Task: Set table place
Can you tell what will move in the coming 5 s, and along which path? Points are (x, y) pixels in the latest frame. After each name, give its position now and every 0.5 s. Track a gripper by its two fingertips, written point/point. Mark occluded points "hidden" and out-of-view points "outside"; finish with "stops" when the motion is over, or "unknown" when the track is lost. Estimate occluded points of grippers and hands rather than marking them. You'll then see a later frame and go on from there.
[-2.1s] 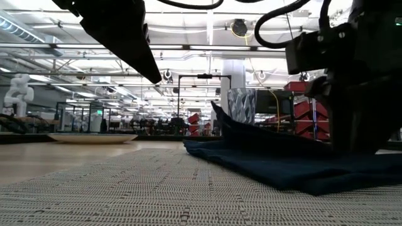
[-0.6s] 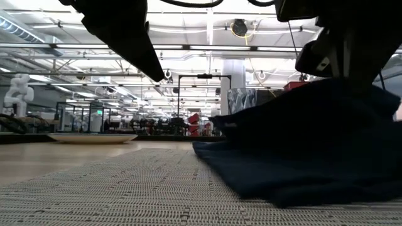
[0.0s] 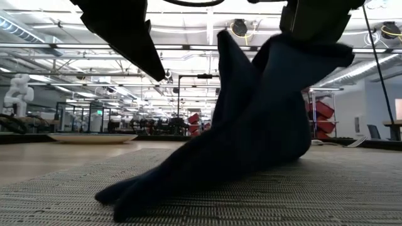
dark blue cloth napkin: (246, 132) (292, 157) (288, 161) (286, 163) (286, 163) (286, 163) (252, 149) (222, 146) (220, 151) (224, 151) (224, 151)
beige woven placemat: (226, 185) (226, 185) (226, 185) (226, 185) (226, 185) (226, 185) (222, 176) (225, 171) (230, 170) stops
robot's left gripper: (162, 79)/(161, 76) (174, 71)/(173, 66) (171, 76)/(169, 73) (173, 89)/(170, 67) (218, 118)/(234, 100) (211, 189)/(226, 201) (206, 186)/(217, 198) (179, 172)/(184, 184) (173, 110)/(178, 113) (186, 126)/(198, 128) (206, 132)/(222, 135)
robot's right gripper: (297, 49)/(297, 50) (329, 49)/(320, 71) outside outside outside/(371, 53) outside/(388, 194) (332, 196)/(313, 188) (326, 189)/(310, 180) (318, 148)/(306, 144) (315, 146)/(302, 142) (312, 144)/(300, 140)

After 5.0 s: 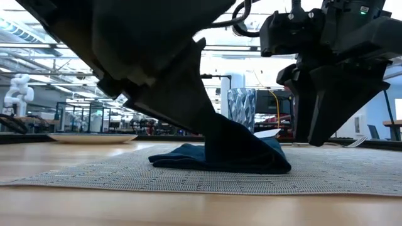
dark blue cloth napkin: (224, 151) (225, 151) (220, 150) (215, 148) (210, 147) (207, 150) stops
robot's left gripper: (206, 132)/(221, 135) (209, 157)/(225, 164) (218, 144)/(218, 144) (184, 144)/(184, 144) (160, 144)/(160, 144) (150, 163)/(150, 165) (147, 151)/(145, 162) (149, 149)/(147, 160) (153, 149)/(152, 160) stops
robot's right gripper: (312, 144)/(300, 140) (311, 143)/(299, 139) (312, 143)/(299, 139) (311, 143)/(299, 139) (311, 143)/(299, 139) (311, 143)/(299, 139) (267, 108)/(267, 103) (250, 134)/(251, 133) (231, 134)/(232, 137) (230, 134)/(231, 137) (228, 132)/(230, 136)

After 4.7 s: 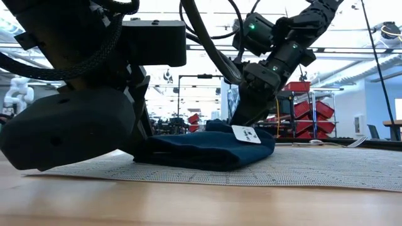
dark blue cloth napkin: (206, 149) (205, 150) (204, 150) (204, 150) (203, 150) (196, 151) (172, 151) (172, 151) (171, 151) (170, 151) (168, 151)
beige woven placemat: (237, 166) (237, 166) (238, 166) (239, 166) (240, 166) (234, 167) (220, 168) stops
robot's left gripper: (153, 149)/(152, 160) (153, 149)/(152, 160) (156, 149)/(155, 160) (155, 152)/(154, 163) (146, 159)/(144, 170) (137, 158)/(131, 178) (104, 144)/(95, 162) (106, 142)/(98, 160) (100, 141)/(90, 159) (84, 84)/(77, 99) (163, 82)/(165, 89)
robot's right gripper: (229, 133)/(230, 136) (223, 126)/(226, 133) (224, 139)/(227, 146) (217, 143)/(217, 143) (226, 148)/(226, 149) (227, 147)/(229, 151) (228, 119)/(231, 125) (240, 134)/(230, 139) (239, 160)/(234, 162) (237, 165)/(232, 166) (235, 164)/(231, 166)

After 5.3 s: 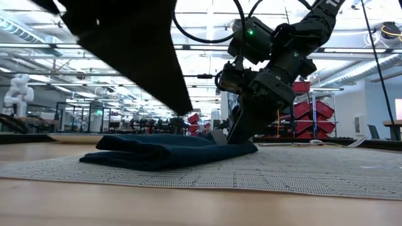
dark blue cloth napkin: (167, 151) (161, 150) (159, 143) (159, 135) (154, 113) (156, 110) (160, 113) (159, 114) (163, 111) (168, 106) (165, 105)
beige woven placemat: (219, 169) (217, 167) (222, 163) (229, 172) stops
robot's left gripper: (180, 104)/(187, 111) (167, 157)/(173, 174) (157, 162)/(157, 163) (151, 120)/(151, 120) (139, 76)/(139, 76) (147, 67)/(147, 67) (152, 69)/(152, 69) (147, 72)/(147, 72) (150, 74)/(150, 74) (159, 56)/(159, 56) (157, 55)/(157, 55)
robot's right gripper: (234, 164)/(230, 165) (229, 161)/(225, 162) (230, 162)/(226, 163) (237, 149)/(230, 151) (237, 117)/(227, 118) (228, 110)/(219, 109) (226, 148)/(218, 142) (225, 144)/(216, 138) (220, 133)/(211, 129) (217, 133)/(210, 129) (212, 167)/(211, 165)

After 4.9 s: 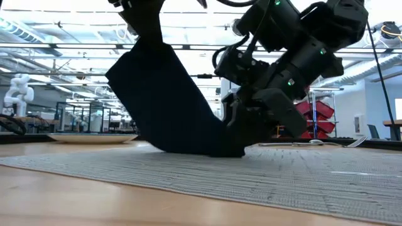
dark blue cloth napkin: (168, 105) (151, 102) (129, 104) (93, 97) (55, 100) (28, 104) (49, 118) (53, 132) (54, 141) (55, 146) (56, 151)
robot's left gripper: (161, 55)/(161, 55) (136, 51)/(136, 51) (110, 71)/(110, 71) (73, 62)/(73, 62) (10, 60)/(10, 60) outside outside outside (14, 117)/outside (50, 71)/(35, 70) (78, 71)/(69, 74)
robot's right gripper: (214, 167)/(211, 162) (221, 147)/(221, 147) (204, 121)/(204, 121) (166, 99)/(166, 99) (121, 117)/(121, 117) (93, 88)/(93, 88) (115, 113)/(115, 113) (151, 128)/(144, 133) (180, 136)/(169, 143) (150, 94)/(142, 101) outside/(176, 10)

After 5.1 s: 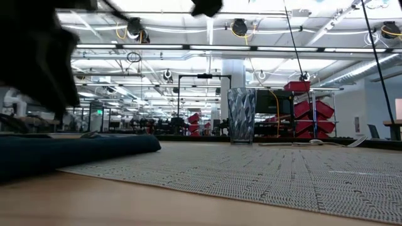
dark blue cloth napkin: (57, 152) (61, 152) (66, 153) (61, 151) (55, 149) (50, 147) (39, 146) stops
beige woven placemat: (227, 173) (228, 172) (230, 172) (234, 175) (239, 177) (244, 180) (242, 180) (236, 182) (238, 182) (247, 178) (227, 174)
robot's left gripper: (76, 105)/(63, 111) (77, 144)/(64, 153) (107, 145)/(99, 153) (107, 144)/(100, 153) (86, 143)/(78, 152) (55, 143)/(49, 153) (41, 132)/(38, 141) (118, 105)/(114, 102) (138, 148)/(129, 151) (114, 159)/(101, 161) (59, 166)/(33, 169)
robot's right gripper: (204, 2)/(193, 16) (263, 96)/(247, 107) (251, 142)/(248, 149) (284, 180)/(272, 177) (317, 197)/(294, 189) (322, 200)/(296, 190) (329, 202)/(300, 191) (383, 170)/(332, 170) outside outside (375, 177)/(343, 170)

